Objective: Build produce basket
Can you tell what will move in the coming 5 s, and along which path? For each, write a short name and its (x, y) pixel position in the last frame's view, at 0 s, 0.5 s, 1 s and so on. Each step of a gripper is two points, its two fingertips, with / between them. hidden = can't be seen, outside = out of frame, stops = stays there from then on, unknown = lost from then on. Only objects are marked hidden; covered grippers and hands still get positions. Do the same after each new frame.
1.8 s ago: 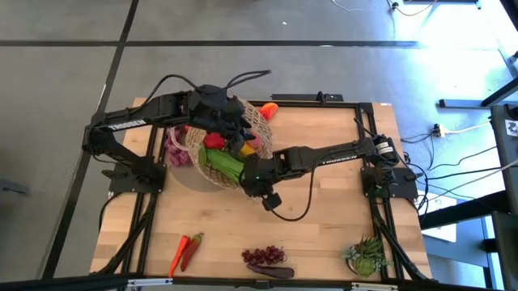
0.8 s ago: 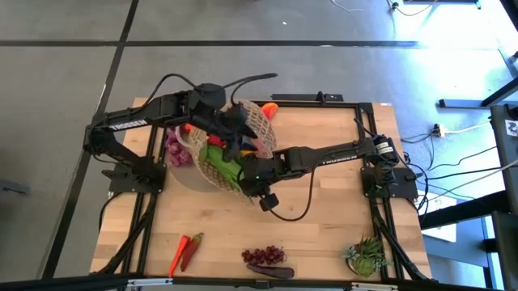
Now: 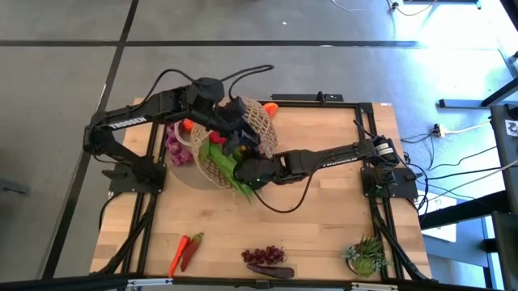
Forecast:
wicker basket: (234, 144) (234, 149) (232, 151) (231, 151) (228, 152) (226, 153) (224, 152) (223, 150) (221, 143) stops
robot's left gripper: (257, 135)/(257, 145) (256, 136)/(257, 145) (255, 138)/(256, 147) (254, 138)/(255, 147) (253, 142)/(253, 150) (250, 151)/(244, 160) (255, 141)/(251, 152) (234, 112)/(237, 123) (215, 106)/(221, 117) (198, 101)/(205, 112) (195, 104)/(202, 114)
robot's right gripper: (241, 154)/(240, 149) (240, 156)/(239, 151) (251, 139)/(252, 135) (249, 132)/(250, 128) (246, 134)/(247, 129) (246, 141)/(246, 136) (247, 137)/(248, 132) (246, 138)/(247, 133) (240, 136)/(241, 129) (220, 128)/(222, 122) (224, 141)/(225, 137)

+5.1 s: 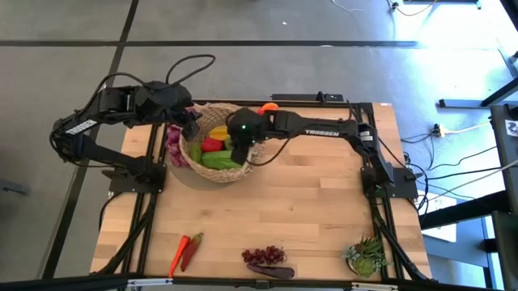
wicker basket: (222, 143) (240, 142) (259, 152) (261, 162) stops
grey plate: (207, 152) (219, 151) (235, 157) (240, 169) stops
large purple grapes: (179, 141) (190, 138) (208, 144) (212, 154) stops
small orange pepper: hidden (202, 123) (217, 129) (223, 138) stops
red-orange sweet pepper: (267, 112) (275, 109) (282, 110) stops
robot's left gripper: (195, 104)/(202, 114) (194, 105)/(201, 116) (192, 108)/(199, 118) (181, 116)/(189, 125) (177, 130)/(185, 138) (197, 171)/(198, 182) (184, 205)/(190, 212) (177, 231)/(186, 237) (177, 242)/(186, 248) (179, 241)/(188, 247) (181, 240)/(184, 242)
robot's right gripper: (230, 145)/(232, 140) (262, 144)/(264, 140) (285, 160)/(285, 155) (287, 170)/(287, 165) (283, 156)/(284, 150) (295, 148)/(295, 142) stops

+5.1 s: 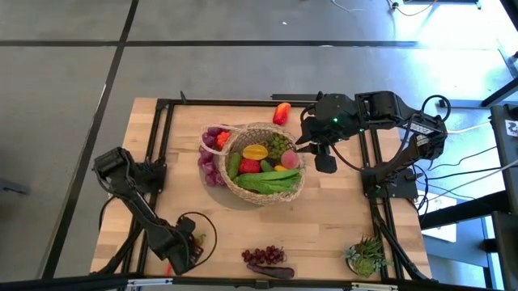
orange chili pepper: (176, 255) (199, 217) (222, 178) (245, 139) (256, 149) (257, 152) (259, 154) stops
robot's left gripper: (180, 238)/(183, 240) (182, 229)/(185, 231) (210, 181)/(212, 184) (258, 140)/(259, 144) (268, 146)/(269, 150) (266, 139)/(268, 144) (266, 137)/(268, 144) (267, 138)/(269, 146) (225, 146)/(230, 152) (188, 181)/(195, 186) (182, 230)/(188, 235)
robot's right gripper: (297, 152)/(296, 145) (299, 162)/(297, 156) (299, 162)/(297, 156) (297, 158)/(295, 151) (297, 158)/(295, 151) (297, 158)/(295, 152) (297, 158)/(295, 152) (297, 158)/(295, 152) (299, 165)/(296, 159) stops

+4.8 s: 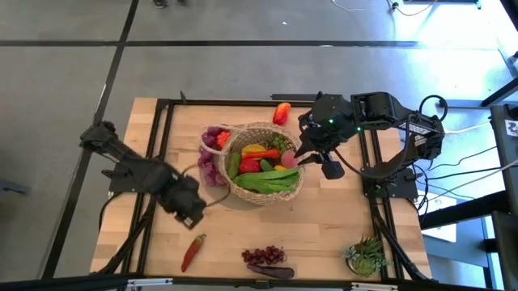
dark red chili pepper: (193, 252) (193, 252) (193, 253) (193, 255) (195, 261) (197, 264) (198, 260) (198, 249) (196, 235) stops
robot's left gripper: (175, 212)/(181, 218) (190, 238)/(196, 243) (195, 240)/(200, 246) (194, 244)/(200, 249) (196, 248)/(201, 253) (197, 248)/(202, 252) (201, 245)/(202, 247) (205, 240)/(205, 240) (203, 228)/(204, 228) (200, 223)/(200, 224) (200, 223)/(200, 223)

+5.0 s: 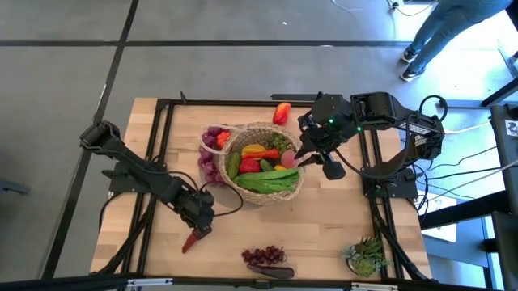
dark red chili pepper: (196, 235) (196, 235) (196, 235) (196, 235) (195, 235) (192, 235) (194, 240) (209, 225) (238, 171) (254, 159) (255, 159)
robot's left gripper: (200, 223)/(200, 223) (202, 221)/(202, 221) (198, 223)/(201, 224) (195, 229)/(205, 238) (194, 228)/(205, 237) (196, 228)/(202, 232) (201, 233)/(204, 235) (218, 220)/(221, 222) (245, 154)/(247, 157) (267, 145)/(269, 149) (269, 146)/(270, 152)

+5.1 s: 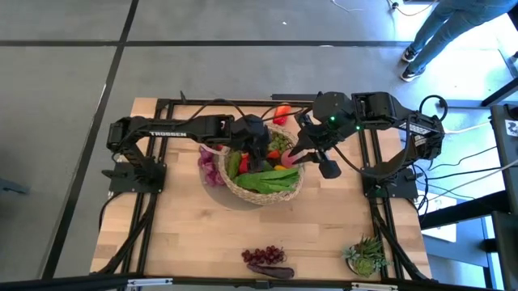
orange chili pepper: (261, 154) (262, 153) (262, 149) (262, 149) (262, 149) (262, 149) (262, 149) (262, 149) (264, 147) stops
robot's left gripper: (268, 145)/(269, 153) (266, 139)/(267, 148) (266, 135)/(268, 144) (224, 142)/(228, 150) (205, 183)/(208, 192) (194, 186)/(194, 194) (204, 180)/(204, 187) (212, 181)/(211, 188) (216, 176)/(216, 183) (212, 175)/(212, 182) (213, 177)/(212, 185)
robot's right gripper: (292, 164)/(289, 158) (290, 163)/(287, 157) (290, 163)/(287, 157) (294, 166)/(291, 160) (298, 173)/(294, 167) (291, 176)/(288, 170) (290, 176)/(288, 170) (290, 175)/(287, 170) (288, 173)/(285, 167) (286, 173)/(284, 167) (284, 171)/(281, 166)

